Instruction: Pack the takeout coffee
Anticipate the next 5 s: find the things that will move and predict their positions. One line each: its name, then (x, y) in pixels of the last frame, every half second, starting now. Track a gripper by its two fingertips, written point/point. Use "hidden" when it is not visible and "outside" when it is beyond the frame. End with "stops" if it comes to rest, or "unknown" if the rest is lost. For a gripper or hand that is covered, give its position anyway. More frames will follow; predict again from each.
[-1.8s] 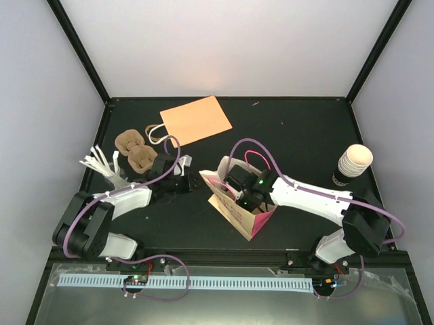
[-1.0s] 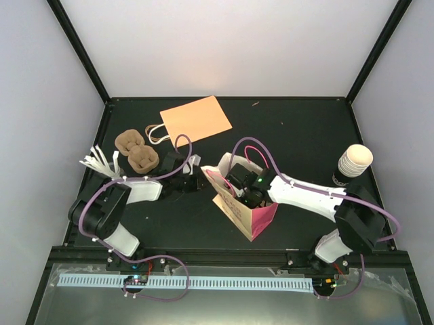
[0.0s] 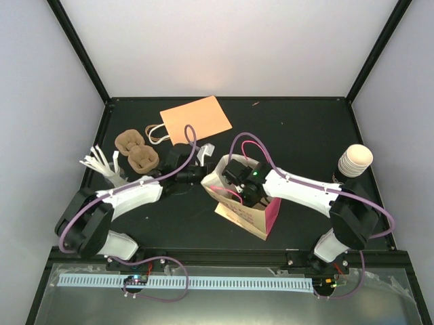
cream and pink paper bag: (243, 197) (249, 194) (255, 191) (258, 189) (258, 189) (258, 190) (259, 190) (259, 190) (263, 192) (266, 194) (268, 194)
left gripper: (218, 170)/(218, 177) (222, 178)/(221, 186) (226, 187)/(225, 194) (228, 191)/(227, 197) (218, 189)/(217, 195) (212, 195)/(212, 199) (220, 202)/(219, 206) (231, 204)/(230, 210) (238, 212)/(237, 217) (245, 219)/(243, 225) (249, 224)/(246, 230)
right gripper: (237, 202)/(244, 207) (237, 200)/(244, 205) (237, 197)/(244, 203) (238, 196)/(244, 202) (239, 197)/(245, 203) (239, 198)/(245, 204) (238, 198)/(245, 205) (238, 200)/(244, 206) (245, 199)/(251, 205) (252, 199)/(258, 205) (256, 197)/(262, 203)

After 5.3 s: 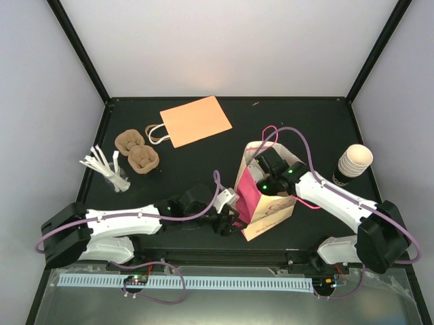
cream and pink paper bag: (269, 191) (269, 190) (271, 190) (272, 190) (270, 191) (266, 191) (264, 189) (260, 187) (259, 185) (264, 182) (267, 183)
left gripper: (248, 224)/(245, 230) (249, 229)/(246, 233) (250, 227)/(246, 232) (247, 222)/(244, 228) (243, 223)/(240, 228) (245, 228)/(242, 232) (252, 234)/(247, 238) (250, 241)/(246, 245) (248, 244)/(245, 249) (245, 237)/(242, 243) (233, 197)/(230, 203)
right gripper: (256, 194)/(262, 199) (257, 195)/(263, 200) (257, 195)/(263, 200) (257, 194)/(263, 200) (253, 196)/(259, 202) (252, 197)/(258, 202) (257, 194)/(263, 199) (258, 189)/(264, 195) (253, 188)/(259, 194) (247, 189)/(253, 196) (247, 191)/(253, 197)

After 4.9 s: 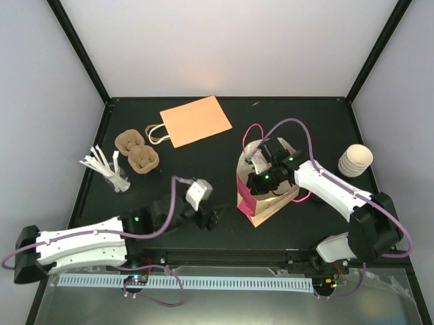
cream and pink paper bag: (267, 183) (267, 183) (266, 183) (261, 180) (256, 179) (251, 181) (248, 184) (247, 181) (243, 181) (244, 182) (248, 182)
left gripper: (229, 207)/(226, 213) (245, 171)/(242, 177) (248, 163)/(241, 170) (243, 162)/(235, 171) (238, 162)/(230, 170) (232, 163)/(225, 171) (228, 164)/(220, 172) (229, 159)/(221, 167) (229, 157)/(222, 165) (222, 158)/(218, 165) (208, 179)/(206, 184)
right gripper: (248, 190)/(254, 197) (246, 192)/(253, 199) (246, 192)/(252, 199) (247, 190)/(253, 197) (243, 193)/(249, 200) (237, 197)/(244, 204) (233, 198)/(239, 205) (234, 199)/(240, 206) (230, 201)/(236, 207) (232, 202)/(238, 208) (236, 201)/(242, 207)

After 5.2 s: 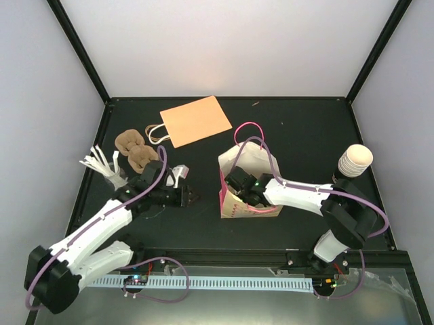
cream and pink paper bag: (250, 181) (248, 183) (245, 184) (242, 186) (240, 188) (242, 188) (245, 184) (245, 179) (245, 180) (247, 184) (245, 185)
left gripper: (200, 196)/(199, 200) (211, 195)/(210, 199) (217, 195)/(216, 200) (214, 199)/(213, 204) (209, 203)/(208, 208) (205, 205)/(204, 210) (202, 200)/(200, 205) (203, 184)/(201, 189) (208, 169)/(207, 175) (214, 158)/(213, 164) (208, 163)/(206, 168)
right gripper: (237, 200)/(243, 206) (236, 199)/(242, 205) (234, 199)/(240, 205) (232, 201)/(238, 207) (231, 202)/(238, 208) (233, 201)/(239, 207) (233, 197)/(239, 204) (230, 192)/(236, 198) (227, 187)/(233, 193) (224, 182)/(231, 190) (226, 163)/(236, 176)

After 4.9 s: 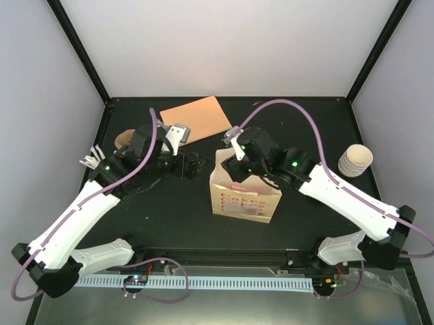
cream and pink paper bag: (245, 186) (245, 184) (245, 185) (245, 185) (243, 177) (248, 143) (255, 142) stops
left gripper: (210, 160)/(207, 166) (198, 179)/(195, 184) (197, 181)/(195, 187) (198, 181)/(195, 187) (194, 182)/(191, 188) (187, 180)/(185, 186) (187, 178)/(184, 184) (185, 176)/(183, 182) (175, 175)/(173, 181) (165, 173)/(164, 180) (153, 168)/(153, 175)
right gripper: (224, 167)/(234, 181) (243, 135)/(248, 142) (247, 127)/(252, 132) (246, 131)/(251, 136) (247, 122)/(251, 127) (257, 102)/(260, 108) (270, 99)/(272, 105) (265, 99)/(269, 112) (235, 138)/(245, 152) (205, 179)/(219, 193) (185, 203)/(202, 218)

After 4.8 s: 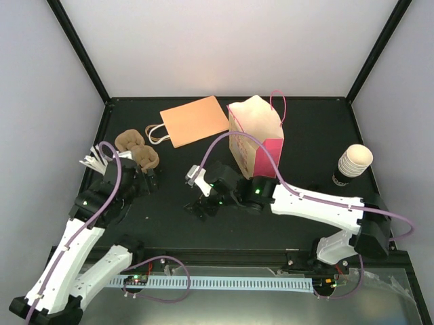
brown pulp cup carrier: (137, 151) (137, 151) (137, 151) (137, 151) (138, 151) (148, 157) (161, 177) (172, 193) stops
left gripper: (159, 172)/(157, 179) (142, 159)/(143, 167) (128, 146)/(130, 155) (148, 149)/(148, 157) (154, 147)/(156, 155) (165, 154)/(168, 162) (178, 178)/(180, 186) (187, 195)/(189, 204) (187, 192)/(188, 200) (187, 188)/(189, 196) (189, 189)/(190, 197)
right gripper: (184, 207)/(201, 221) (185, 197)/(202, 211) (186, 187)/(203, 202) (187, 185)/(204, 200) (188, 184)/(204, 199) (192, 181)/(207, 196) (202, 173)/(213, 185) (202, 177)/(214, 190) (205, 178)/(219, 192) (207, 187)/(224, 200) (207, 184)/(222, 198)

